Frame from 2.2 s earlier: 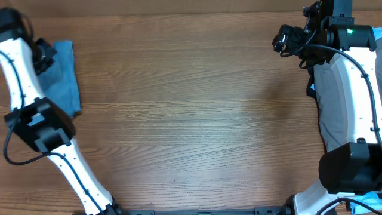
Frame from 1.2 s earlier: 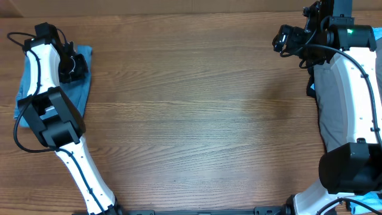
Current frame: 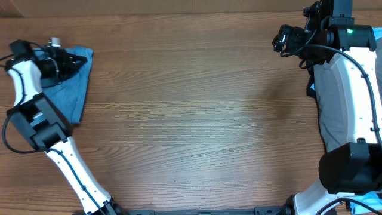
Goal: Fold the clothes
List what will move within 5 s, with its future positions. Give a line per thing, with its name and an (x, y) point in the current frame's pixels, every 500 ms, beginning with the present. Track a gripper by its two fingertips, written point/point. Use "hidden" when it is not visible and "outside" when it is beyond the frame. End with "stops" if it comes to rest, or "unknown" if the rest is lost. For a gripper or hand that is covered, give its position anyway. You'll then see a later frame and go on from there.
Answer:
robot's left gripper: (84, 58)/(84, 58) (54, 47)/(54, 47) (43, 78)/(43, 78) (25, 65)/(25, 65) (49, 93)/(50, 91) (56, 99)/(56, 98) (46, 44)/(55, 37) (118, 46)/(143, 36) (147, 63)/(179, 60) (154, 64)/(186, 63) (154, 64)/(186, 63)

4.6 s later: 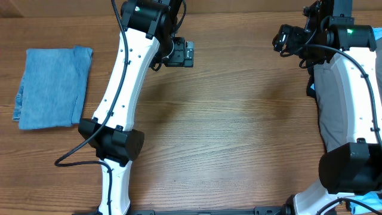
robot's left gripper: (154, 64)/(186, 63) (154, 64)/(186, 63) (154, 64)/(186, 63) (154, 64)/(186, 63) (154, 64)/(186, 63) (154, 64)/(186, 63) (154, 64)/(186, 63) (154, 64)/(186, 63) (155, 64)/(187, 63) (108, 65)/(154, 66) (47, 170)/(96, 173)
robot's right gripper: (273, 43)/(301, 51) (264, 42)/(293, 49) (303, 138)/(343, 116) (278, 157)/(311, 139) (265, 126)/(297, 113) (259, 124)/(289, 115) (253, 129)/(281, 120) stops

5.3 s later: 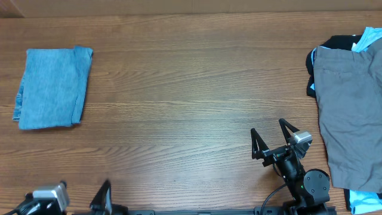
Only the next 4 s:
robot's left gripper: (67, 180)/(108, 177) (102, 119)/(134, 121) (112, 120)/(142, 123) (109, 126)/(139, 126) (106, 125)/(138, 127) stops

